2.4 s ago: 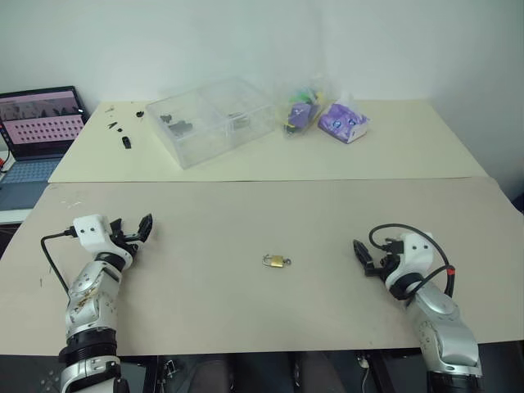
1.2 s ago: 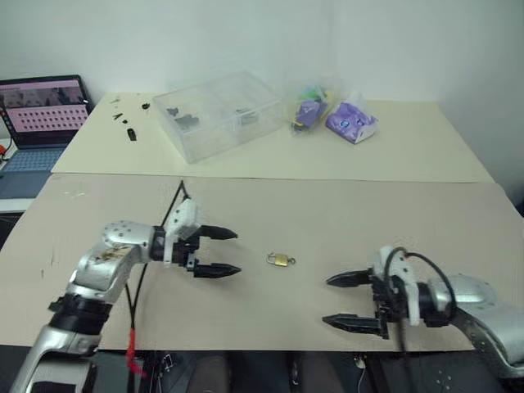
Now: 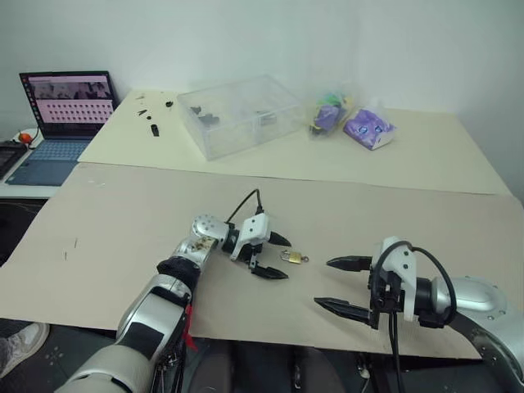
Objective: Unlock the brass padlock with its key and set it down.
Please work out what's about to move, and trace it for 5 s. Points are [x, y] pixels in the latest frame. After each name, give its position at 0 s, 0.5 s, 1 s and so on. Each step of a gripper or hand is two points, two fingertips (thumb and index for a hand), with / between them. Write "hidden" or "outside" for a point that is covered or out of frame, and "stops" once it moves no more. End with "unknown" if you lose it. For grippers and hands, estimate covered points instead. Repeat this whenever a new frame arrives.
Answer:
brass padlock: [292, 257] [297, 259] [297, 260] [296, 260] [277, 251] [258, 241] [234, 235] [238, 230] stops
small silver key: [305, 259] [309, 261] [310, 262] [309, 263] [291, 253] [272, 242] [249, 235] [252, 230] stops
left gripper: [292, 246]/[289, 277] [297, 246]/[294, 277] [297, 252]/[295, 276] [302, 255]/[299, 279] [283, 246]/[281, 265] [264, 236]/[263, 252] [241, 228]/[241, 242] [243, 223]/[245, 237] stops
right gripper: [326, 263]/[314, 299] [327, 261]/[313, 296] [328, 261]/[314, 295] [327, 260]/[313, 293] [323, 248]/[309, 283] [319, 237]/[305, 273] [309, 210]/[296, 248] [260, 211]/[260, 241] [258, 219]/[258, 238] [256, 228]/[256, 233] [265, 222]/[264, 230]

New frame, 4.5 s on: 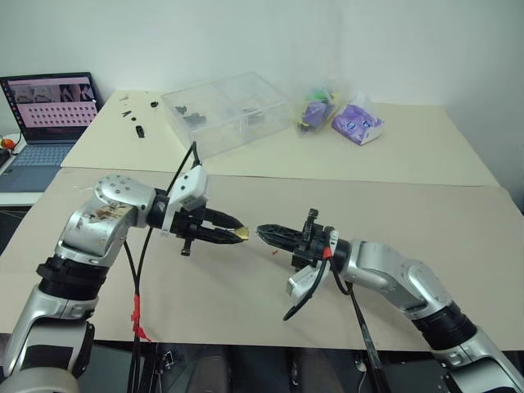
brass padlock: [238, 233] [240, 229] [242, 226] [243, 224] [243, 221] stops
small silver key: [253, 233] [255, 229] [257, 226] [258, 223] [258, 222] stops
left gripper: [244, 227]/[244, 241] [246, 224]/[246, 237] [248, 221]/[248, 234] [249, 218]/[250, 232] [249, 215]/[250, 228] stops
right gripper: [256, 228]/[256, 233] [265, 222]/[264, 230] [273, 216]/[271, 227] [269, 211]/[267, 228] [259, 210]/[260, 228] [257, 211]/[257, 228] [257, 218]/[257, 222] [255, 217]/[254, 221] [255, 205]/[250, 228] [251, 207]/[248, 228] [246, 208]/[247, 228]

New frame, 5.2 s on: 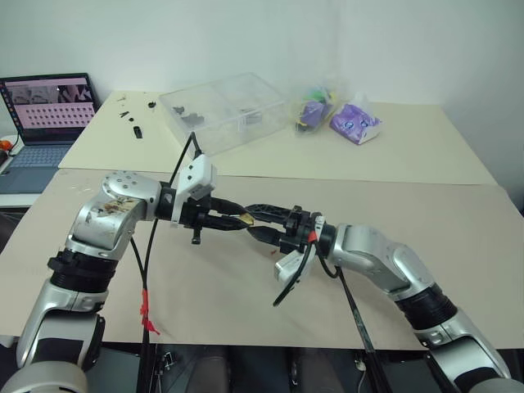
brass padlock: [243, 219] [242, 219] [241, 219] [240, 221] [241, 219] [242, 216] [243, 213] [246, 208] [248, 196] [248, 189] [248, 195]
left gripper: [247, 212]/[250, 226] [248, 212]/[249, 225] [249, 210]/[250, 227] [246, 197]/[249, 228] [231, 186]/[234, 197] [235, 199]/[236, 203] [238, 201]/[238, 205] [239, 200]/[239, 205] stops
right gripper: [244, 208]/[246, 228] [244, 215]/[244, 225] [243, 216]/[243, 223] [243, 217]/[244, 224] [244, 216]/[244, 223] [245, 213]/[246, 220] [246, 210]/[246, 217] [249, 205]/[249, 212] [251, 193]/[251, 200] [251, 186]/[251, 194] [250, 193]/[250, 200]

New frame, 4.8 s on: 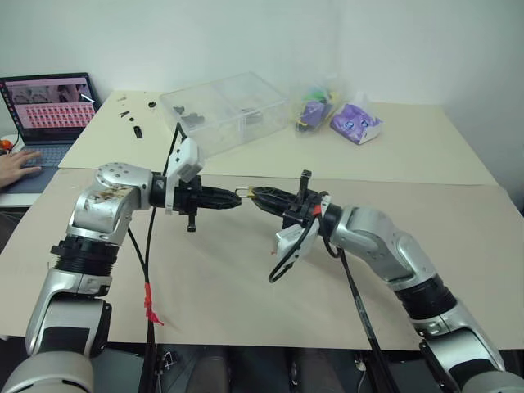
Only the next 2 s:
brass padlock: [249, 192] [246, 198] [261, 193] [266, 245] [267, 259]
left gripper: [242, 198]/[242, 203] [243, 198]/[243, 203] [231, 207]/[232, 212] [227, 232]/[227, 238] [229, 245]/[229, 256]
right gripper: [251, 189]/[251, 196] [249, 199]/[249, 205] [264, 193]/[263, 200] [267, 245]/[265, 250] [267, 250]/[266, 267]
human hand: [41, 169]/[41, 154] [34, 174]/[29, 165] [36, 183]/[31, 174] [36, 188]/[32, 178] [31, 182]/[25, 171]

